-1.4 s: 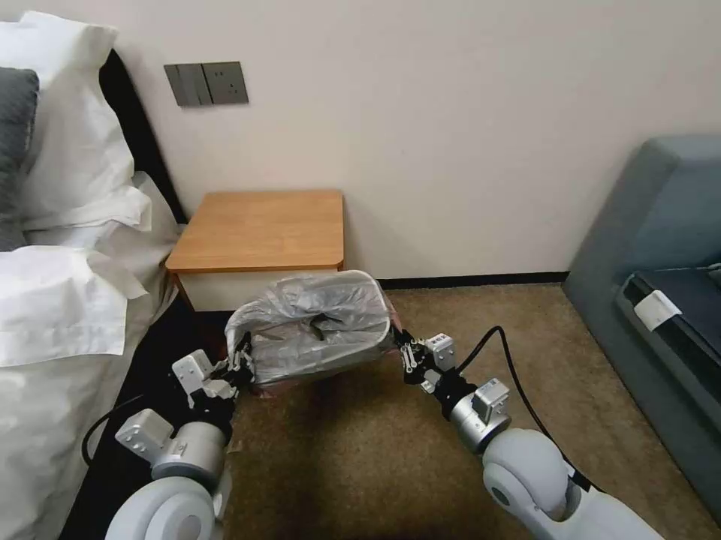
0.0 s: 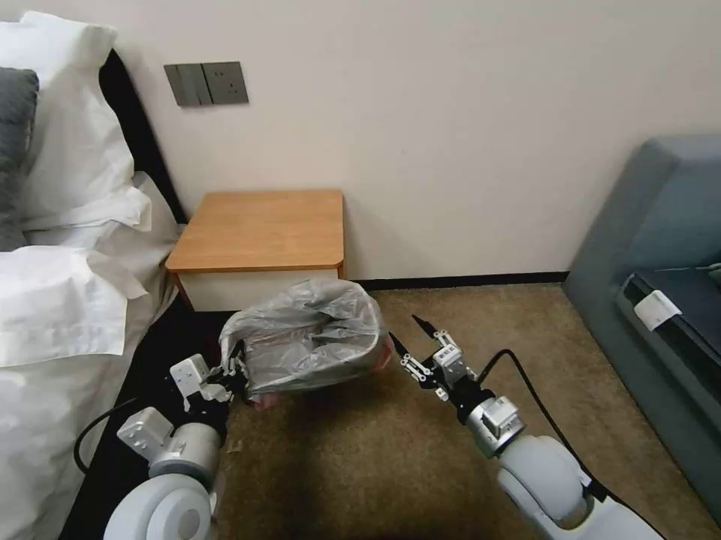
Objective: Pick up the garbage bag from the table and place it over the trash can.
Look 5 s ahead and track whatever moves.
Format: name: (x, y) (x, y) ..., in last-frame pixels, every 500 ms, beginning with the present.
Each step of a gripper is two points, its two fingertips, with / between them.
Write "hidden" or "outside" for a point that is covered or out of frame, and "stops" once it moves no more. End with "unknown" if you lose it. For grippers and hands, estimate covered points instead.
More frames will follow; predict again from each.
translucent garbage bag: (305, 340) (303, 350) (304, 358) (308, 359) (317, 374) (321, 379) (319, 378) (350, 391) (357, 412) (359, 425) (354, 432)
pale green trash can: (305, 342) (303, 353) (304, 362) (308, 363) (317, 377) (321, 382) (319, 381) (348, 396) (354, 417) (356, 431) (351, 436)
robot's left gripper: (238, 343)/(240, 342) (242, 343)/(245, 342) (242, 340)/(246, 340) (246, 340)/(250, 340) (259, 348)/(263, 348) (263, 348)/(267, 348) (255, 355)/(258, 355) (281, 375)/(284, 375) (293, 392)/(296, 391) (294, 406)/(297, 406) (283, 408)/(309, 402)
robot's right gripper: (418, 318)/(393, 335) (401, 275)/(365, 305) (323, 324)/(315, 336) (312, 364)/(312, 364) (301, 369)/(301, 369) (300, 368)/(300, 368) (308, 360)/(308, 361) (381, 304)/(378, 307) (441, 279)/(412, 289) (444, 279)/(399, 294) (439, 282)/(394, 298)

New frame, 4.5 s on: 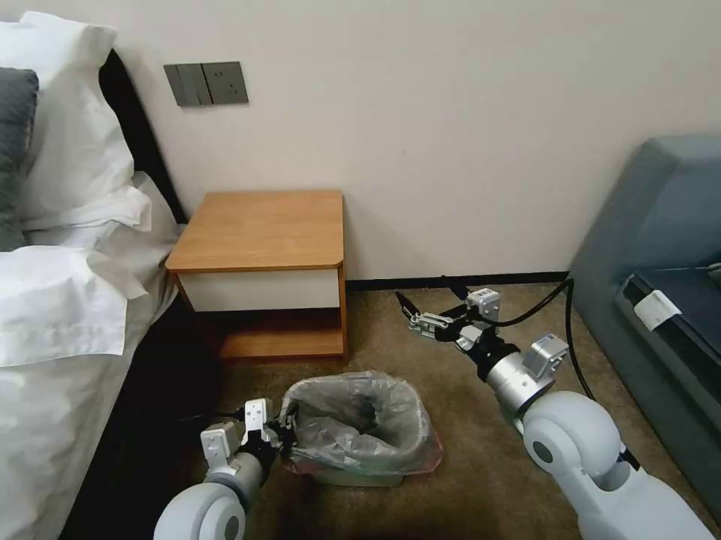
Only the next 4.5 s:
robot's left gripper: (294, 406)/(297, 406) (283, 408)/(309, 402) (264, 407)/(308, 398) (240, 366)/(288, 360) (236, 353)/(283, 354) (242, 359)/(288, 361) stops
robot's right gripper: (444, 279)/(399, 294) (439, 282)/(394, 298) (433, 291)/(388, 308) (432, 296)/(388, 313) (454, 337)/(406, 344) stops

